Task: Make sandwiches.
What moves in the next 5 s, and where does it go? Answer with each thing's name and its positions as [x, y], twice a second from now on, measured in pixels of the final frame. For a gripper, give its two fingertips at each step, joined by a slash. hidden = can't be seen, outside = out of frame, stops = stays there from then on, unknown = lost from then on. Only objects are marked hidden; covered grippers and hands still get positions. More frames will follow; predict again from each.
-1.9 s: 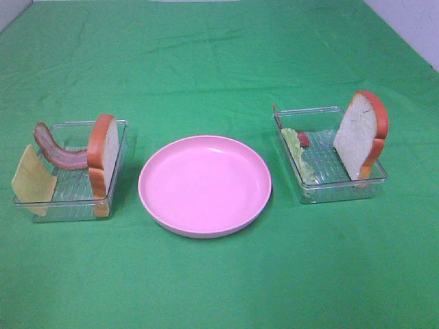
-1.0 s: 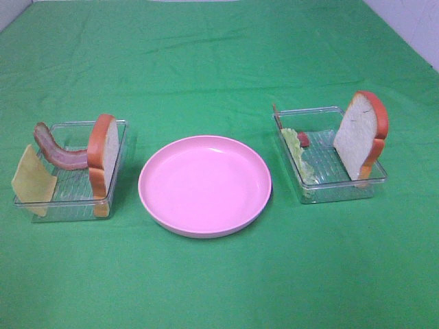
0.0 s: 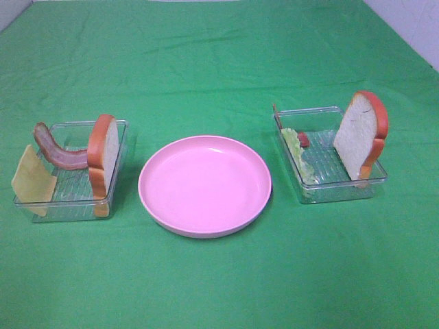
white bread slice: [361, 136] [361, 136] [361, 136] [361, 136] [361, 136] [361, 136] [365, 119] [370, 100] [360, 55] [256, 100] [202, 159]
right gripper: outside outside [426, 84]/[438, 95] [412, 77]/[438, 88] [374, 96]/[436, 106] [348, 119]/[401, 125] [361, 106]/[397, 107] [376, 91]/[396, 87] [371, 43]/[389, 39] [263, 89]/[282, 84] [205, 147]/[224, 143]

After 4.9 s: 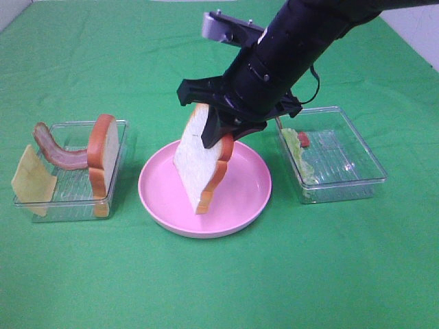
white bread slice: [202, 158] [203, 164] [203, 170] [211, 179] [217, 185] stops
green lettuce leaf: [298, 158] [298, 158] [298, 158] [298, 158] [298, 158] [298, 158] [298, 158] [298, 158] [299, 158] [308, 150] [316, 110]
right gripper: [206, 147]/[224, 142] [197, 152]/[229, 148] [187, 158]/[234, 154] [187, 151]/[244, 143] [238, 113]/[298, 90] [283, 94]/[346, 72] [286, 111]/[347, 93] [275, 144]/[331, 128] [293, 153]/[312, 146] [311, 142]/[317, 138] [324, 100]/[331, 96]

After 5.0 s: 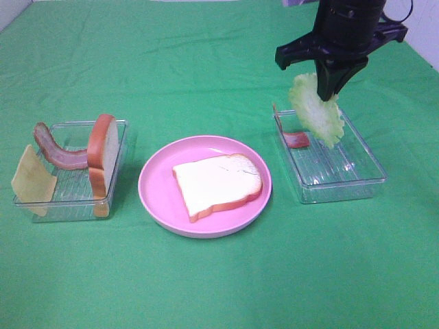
green lettuce leaf: [316, 110] [274, 89] [191, 150] [174, 177] [197, 175] [211, 176] [225, 178] stops
right gripper: [324, 100]/[331, 96] [286, 78]/[292, 73] [199, 141]/[205, 136] [179, 168]/[185, 164] [206, 162]/[211, 158] [212, 169]/[232, 153] [219, 175]/[253, 149] [232, 118]/[277, 88] [270, 80]/[323, 61] [278, 84]/[331, 68] [271, 95]/[324, 83]

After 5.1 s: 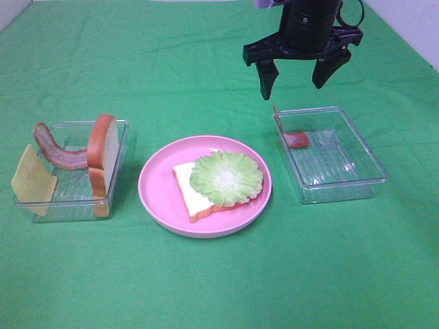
bacon strip: [289, 134] [289, 134] [289, 134] [289, 134] [289, 134] [291, 132] [283, 114] [266, 82] [223, 109] [170, 159] [182, 174]
right gripper: [266, 99]/[318, 88] [256, 101]/[305, 92] [255, 116]/[302, 108] [256, 126]/[294, 119] [272, 123]/[285, 120] [284, 121]/[287, 120] [283, 101]/[287, 99] [273, 63]/[278, 60] [232, 86]/[238, 83] [178, 138]/[185, 134] [185, 158]/[189, 153]

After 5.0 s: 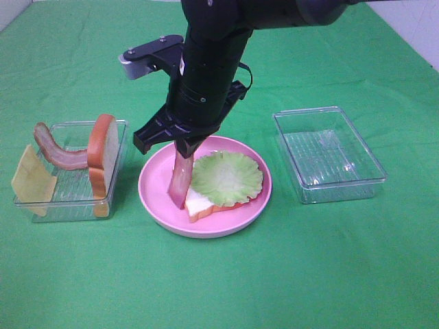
bacon strip: [182, 174] [195, 179] [200, 178] [204, 177] stops
right gripper: [185, 158]/[189, 153] [214, 158]/[217, 154] [217, 158]/[222, 153] [216, 158]/[264, 117] [235, 119]/[297, 76] [280, 164]/[338, 129] [432, 328]/[438, 328] outside outside outside outside

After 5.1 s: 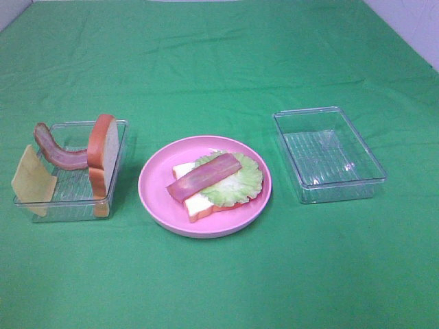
left gripper: outside outside outside outside outside outside outside [43, 112]/[0, 117] [60, 128]/[0, 133] [67, 136]/[2, 141] [67, 140]/[6, 145]

